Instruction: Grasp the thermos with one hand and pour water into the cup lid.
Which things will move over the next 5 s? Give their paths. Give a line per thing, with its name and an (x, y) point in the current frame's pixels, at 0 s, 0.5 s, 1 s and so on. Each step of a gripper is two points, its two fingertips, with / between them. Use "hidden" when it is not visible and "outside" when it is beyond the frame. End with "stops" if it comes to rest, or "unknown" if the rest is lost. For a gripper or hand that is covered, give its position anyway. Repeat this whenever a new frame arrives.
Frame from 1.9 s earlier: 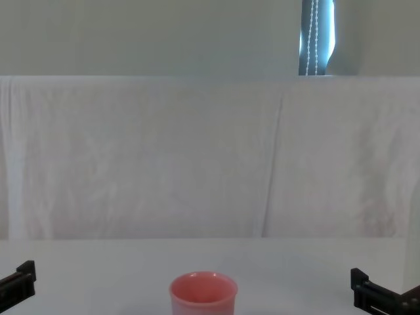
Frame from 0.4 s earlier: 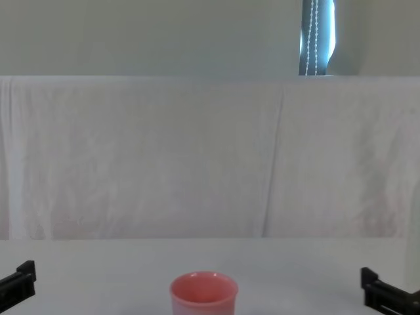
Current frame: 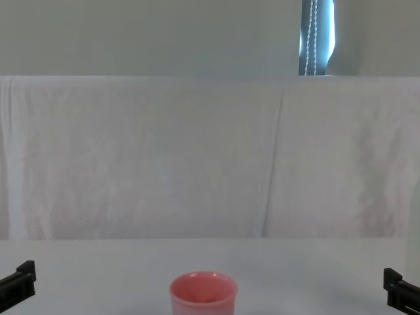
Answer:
robot's right gripper: (386, 263)/outside (414, 265)/outside outside outside outside outside outside (419, 236)/outside (412, 233)/outside stops

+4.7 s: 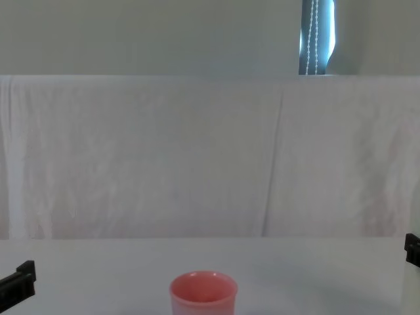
cream thermos bottle: (415, 249) (414, 245) (413, 236) (409, 221) (401, 213) (384, 211) (360, 214) (335, 213) (317, 203) (311, 200) (303, 208)
robot's right gripper: (411, 230)/outside (412, 230)/outside (411, 216)/outside (403, 201)/outside (382, 203)/outside (352, 205)/(408, 189) (329, 209)/(383, 191) (300, 221)/(353, 196) (284, 208)/(336, 177) (280, 209)/(331, 173) (272, 225)/(319, 180)

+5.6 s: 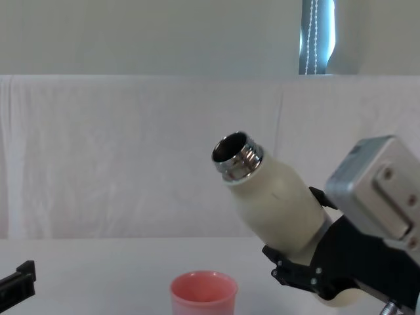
cream thermos bottle: (289, 222) (279, 228) (284, 229) (293, 229) (298, 232) (298, 238) stops
robot's right gripper: (261, 243)/(304, 191) (253, 254)/(289, 197) (258, 255)/(290, 197) (273, 256)/(299, 198) (278, 262)/(302, 204) (278, 271)/(301, 211) (279, 270)/(298, 210) (280, 270)/(296, 210) (281, 268)/(294, 208) (281, 270)/(291, 210) (286, 269)/(295, 209)

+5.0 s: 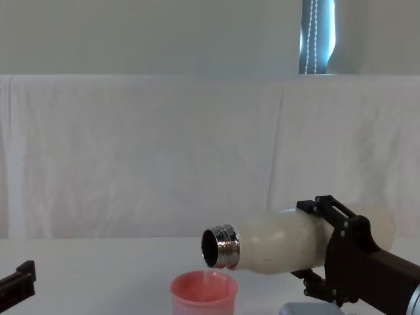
cream thermos bottle: (300, 239) (303, 235) (303, 232) (303, 229) (304, 228) (304, 227) (304, 226) (304, 225) (304, 224) (302, 221) (297, 218)
robot's right gripper: (286, 269)/(295, 209) (289, 265)/(297, 206) (290, 262)/(298, 203) (289, 260)/(298, 201) (291, 259)/(299, 200) (291, 258)/(298, 199) (291, 257)/(298, 199) (291, 256)/(298, 198) (290, 255)/(297, 197) (287, 253)/(298, 193) (279, 251)/(299, 189)

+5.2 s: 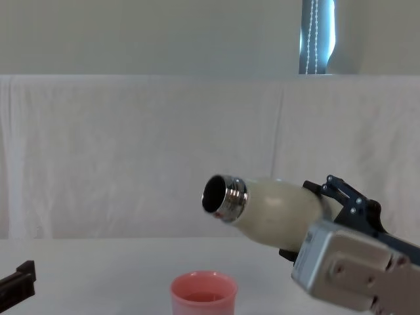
cream thermos bottle: (295, 217) (298, 212) (316, 214) (330, 223) (341, 224) (351, 226) (354, 232) (353, 237) (348, 237) (344, 236) (342, 236)
robot's right gripper: (277, 249)/(301, 188) (277, 236)/(313, 180) (283, 230)/(328, 185) (299, 228)/(349, 202) (311, 224)/(363, 208) (317, 225)/(370, 211) (324, 229)/(377, 219) (322, 237)/(374, 227) (318, 235)/(369, 226) (314, 233)/(364, 224) (314, 232)/(364, 223)

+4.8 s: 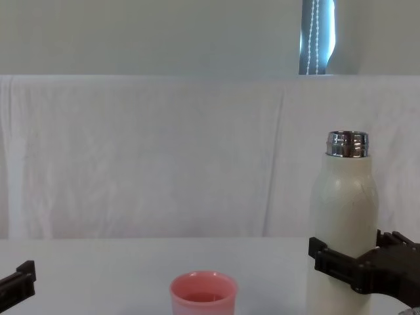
robot's right gripper: (313, 233)/(364, 225) (314, 231)/(364, 223) (314, 233)/(364, 224) (314, 234)/(363, 224) (314, 234)/(365, 225) (327, 237)/(379, 228) (337, 244)/(390, 234) (352, 261)/(408, 250) (343, 286)/(400, 272) (322, 289)/(379, 276) (322, 289)/(379, 276)

